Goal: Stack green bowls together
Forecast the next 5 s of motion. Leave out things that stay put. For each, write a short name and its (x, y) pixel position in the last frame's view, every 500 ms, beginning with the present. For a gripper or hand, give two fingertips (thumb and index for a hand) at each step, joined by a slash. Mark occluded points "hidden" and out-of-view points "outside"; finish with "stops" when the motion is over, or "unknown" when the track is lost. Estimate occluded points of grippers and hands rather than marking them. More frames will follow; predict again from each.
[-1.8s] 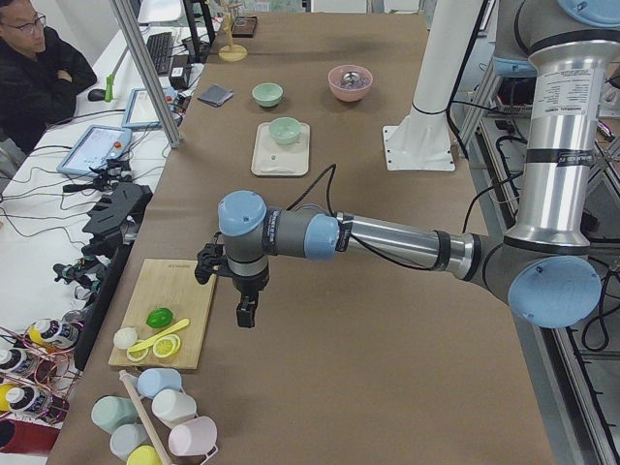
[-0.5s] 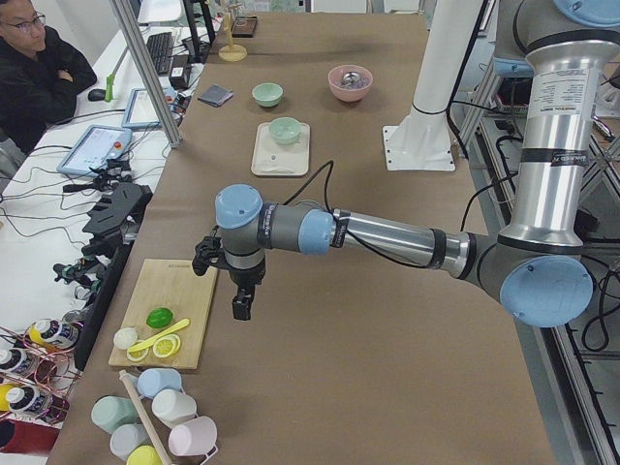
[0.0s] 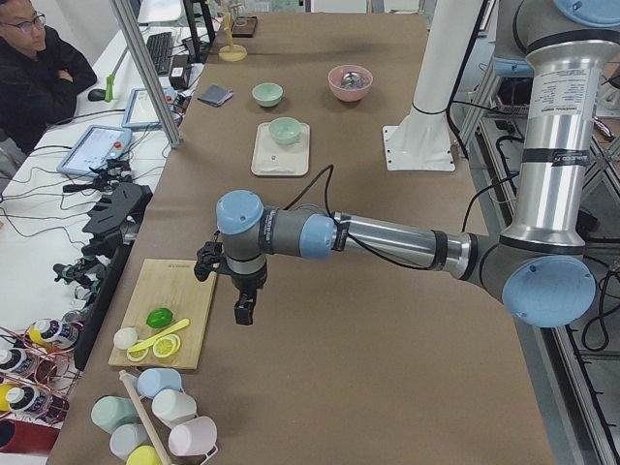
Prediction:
green bowl: hidden hidden hidden hidden hidden hidden (237, 214) (237, 213) (233, 191) (227, 158) (229, 136)
human hand: (62, 72)/(73, 80) (62, 72)/(73, 80) (61, 70)/(71, 78) (54, 49)/(58, 49) (44, 39)/(49, 32) (32, 41)/(43, 29) (20, 43)/(37, 26) stops
robot's left gripper: (248, 321)/(258, 289) (247, 317)/(257, 285) (246, 316)/(257, 284) (245, 313)/(255, 282) (235, 255)/(239, 228) (241, 225)/(241, 203) (238, 232)/(238, 212) (241, 232)/(242, 219) (232, 219)/(232, 218) (224, 175)/(224, 174) (244, 137)/(244, 136)
robot's right gripper: (303, 6)/outside (302, 5)/outside (301, 6)/outside (301, 6)/outside (300, 7)/outside (295, 10)/(295, 1) (285, 21)/(285, 12) (280, 29)/(281, 20) (276, 37)/(279, 28) (272, 57)/(274, 46) (269, 81)/(271, 71)

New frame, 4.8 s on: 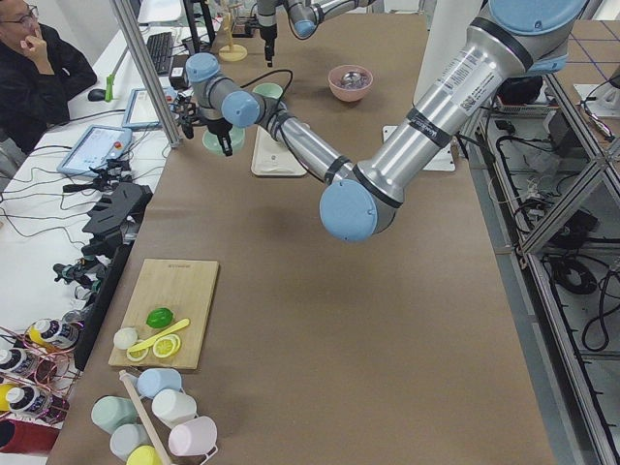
green bowl: (224, 140) (236, 131) (249, 121) (259, 115) (265, 117) (271, 119) (276, 121) (281, 123) (284, 125) stops
green bowl: (267, 95) hidden hidden hidden hidden (257, 76) (256, 76) (255, 76) (254, 75) (253, 74) hidden
human hand: (22, 43)/(38, 24) (27, 39)/(37, 26) (31, 36)/(36, 27) (35, 34)/(37, 28) (40, 34)/(39, 29) (42, 34)/(41, 30) (41, 36)/(42, 31) stops
robot's left gripper: (233, 151)/(232, 150) (255, 127)/(254, 126) (260, 127)/(259, 126) (268, 128)/(267, 127) (274, 129)/(273, 128) (279, 132)/(278, 132) (289, 135)/(288, 134) (290, 134)/(290, 134) (288, 134)/(288, 133) (285, 137)/(281, 126) (274, 142)/(270, 124)
robot's right gripper: (270, 72)/(272, 61) (269, 87)/(271, 77) (272, 94)/(274, 84) (272, 91)/(272, 89) (264, 78)/(264, 78) (260, 73)/(260, 73) (259, 73)/(259, 72) (259, 73)/(259, 72) (259, 73)/(259, 72) (258, 72)/(259, 72) (258, 79)/(258, 79)

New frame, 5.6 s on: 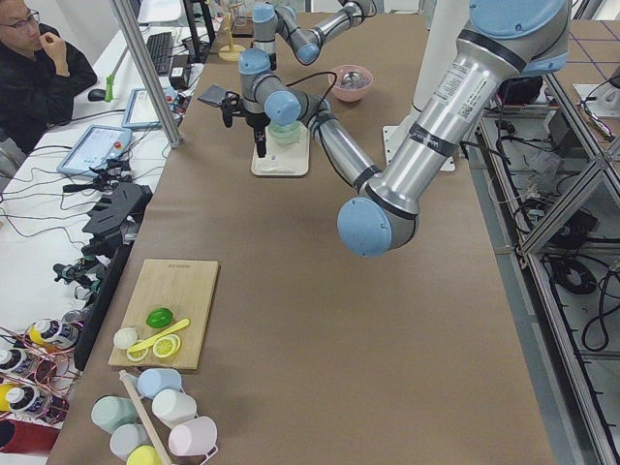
human hand: (41, 38)/(43, 35) (39, 38)/(41, 34) (38, 38)/(40, 33) (38, 37)/(40, 33) (37, 37)/(40, 32) (44, 39)/(47, 36) (53, 50)/(59, 52) (62, 67)/(76, 77) stops
robot's left gripper: (261, 157)/(260, 137) (258, 161)/(257, 140) (258, 162)/(256, 141) (258, 161)/(256, 141) (258, 161)/(256, 140) (258, 161)/(256, 140) (256, 161)/(254, 140) (242, 181)/(244, 157) (235, 258)/(244, 230) (270, 332)/(278, 296) (277, 353)/(285, 316)
robot's right gripper: (270, 105)/(270, 104) (278, 116)/(279, 115) (281, 115)/(282, 114) (282, 111)/(282, 111) (284, 113)/(284, 113) (285, 115)/(285, 115) (276, 101)/(280, 95) (286, 37)/(288, 27) (298, 3)/outside outside outside

